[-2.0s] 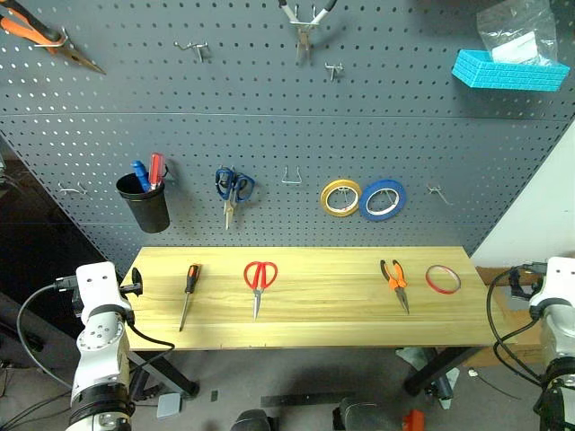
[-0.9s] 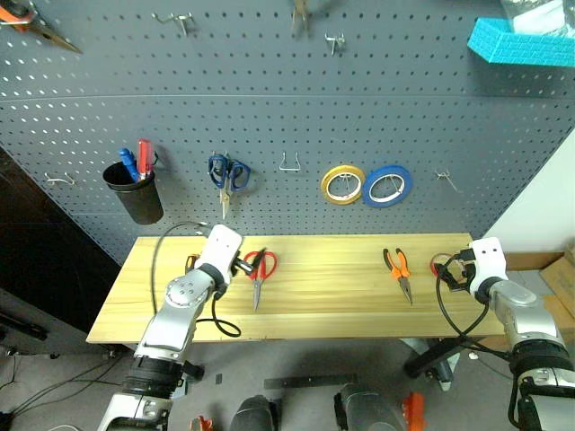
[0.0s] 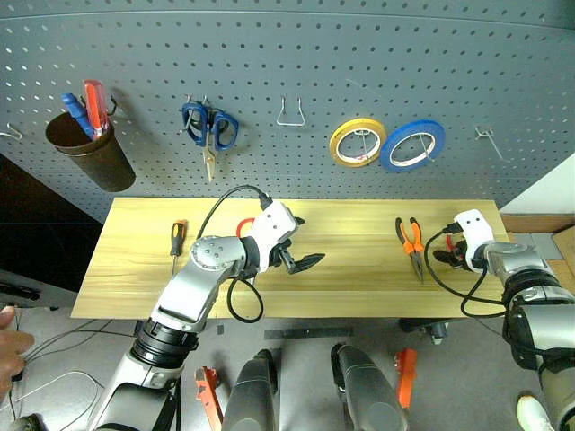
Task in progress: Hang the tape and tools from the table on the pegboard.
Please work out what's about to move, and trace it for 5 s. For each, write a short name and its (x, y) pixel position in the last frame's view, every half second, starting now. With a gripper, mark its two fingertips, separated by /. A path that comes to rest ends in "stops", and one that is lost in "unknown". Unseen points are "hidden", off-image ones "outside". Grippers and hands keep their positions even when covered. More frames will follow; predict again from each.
red tape roll: (464, 242) (463, 242) (479, 228) (488, 192) (502, 154) (495, 155) (487, 156) (484, 157) stops
orange and black pliers: (411, 245) (413, 245) (414, 245) (411, 243) (410, 242) (410, 242) (411, 242) (411, 242) (402, 230) (311, 123) (310, 38)
left gripper: (305, 221)/(325, 255) (306, 224)/(326, 258) (343, 207)/(363, 247) (358, 193)/(379, 236) (367, 184)/(387, 228) (344, 190)/(362, 232) (321, 197)/(337, 236) (306, 200)/(321, 237) (286, 195)/(308, 226) (217, 188)/(248, 214) (216, 171)/(249, 200)
right gripper: (433, 254)/(468, 245) (447, 256)/(465, 247) (464, 243)/(473, 239) (468, 210)/(477, 205) (476, 172)/(485, 168) (446, 189)/(463, 188) (415, 206)/(441, 208) (393, 217)/(422, 220) (393, 233)/(407, 231) (303, 135)/(319, 132) (302, 50)/(317, 48)

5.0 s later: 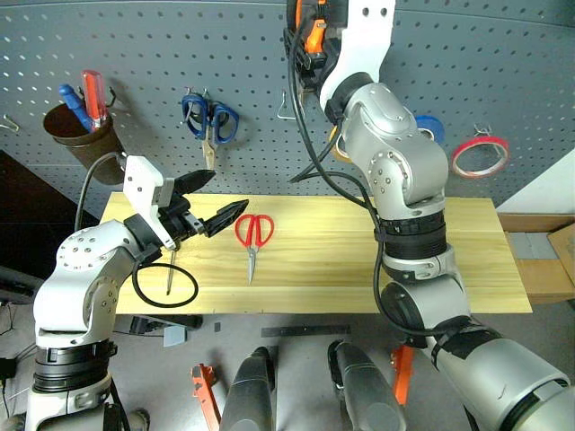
red tape roll: (480, 157) (491, 160) (491, 160) (490, 160) (488, 161) (484, 161) (484, 162) (482, 164) stops
orange and black pliers: (310, 38) (316, 58) (312, 55) (305, 68) (298, 82) (295, 98) (298, 98) (301, 100) (298, 101) stops
red scissors: (254, 240) (256, 240) (256, 240) (256, 240) (256, 240) (256, 240) (257, 241) (258, 241) (254, 239) (238, 217) (221, 190)
left gripper: (216, 171)/(249, 200) (222, 168)/(256, 198) (228, 166)/(261, 196) (227, 164)/(260, 194) (227, 163)/(259, 192) (229, 166)/(263, 194) (230, 181)/(263, 204) (225, 253)/(258, 259) (242, 249)/(252, 249) (225, 232)/(233, 234) (205, 212)/(214, 216)
right gripper: (302, 50)/(317, 48) (307, 73)/(322, 71) (303, 72)/(319, 69) (297, 85)/(313, 82) (291, 98)/(306, 95) (273, 121)/(312, 116) (279, 189)/(315, 173) (289, 260)/(320, 235) (297, 273)/(325, 244) (305, 270)/(328, 236) (309, 265)/(329, 226)

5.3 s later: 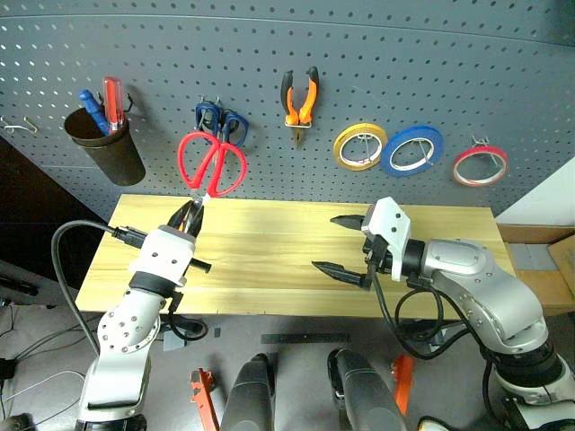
orange and black pliers: (299, 105) (299, 105) (298, 105) (295, 104) (292, 102) (288, 96) (287, 95) (291, 101) (298, 109) (298, 114) (299, 115)
red scissors: (210, 174) (214, 148) (221, 146) (216, 143) (208, 141) (202, 136) (201, 136) (208, 139) (216, 144) (219, 147) (219, 147)
black and orange screwdriver: (179, 250) (179, 250) (179, 250) (177, 250) (174, 251) (171, 250) (151, 246) (113, 173) (71, 83) (57, 55) (90, 102)
left gripper: (193, 199)/(203, 205) (197, 174)/(207, 179) (205, 171)/(215, 176) (172, 201)/(198, 203) (130, 240)/(175, 237) (155, 239)/(177, 238) (144, 235)/(157, 235) (103, 159)/(118, 160) (56, 66)/(76, 69) (25, 25)/(56, 25) (25, 50)/(81, 49)
right gripper: (312, 262)/(330, 220) (310, 237)/(333, 194) (313, 198)/(341, 155) (297, 211)/(328, 176) (277, 238)/(309, 212) (271, 235)/(298, 206) (274, 229)/(303, 200) (281, 219)/(306, 183) (289, 207)/(308, 163) (289, 195)/(307, 146) (285, 188)/(304, 139)

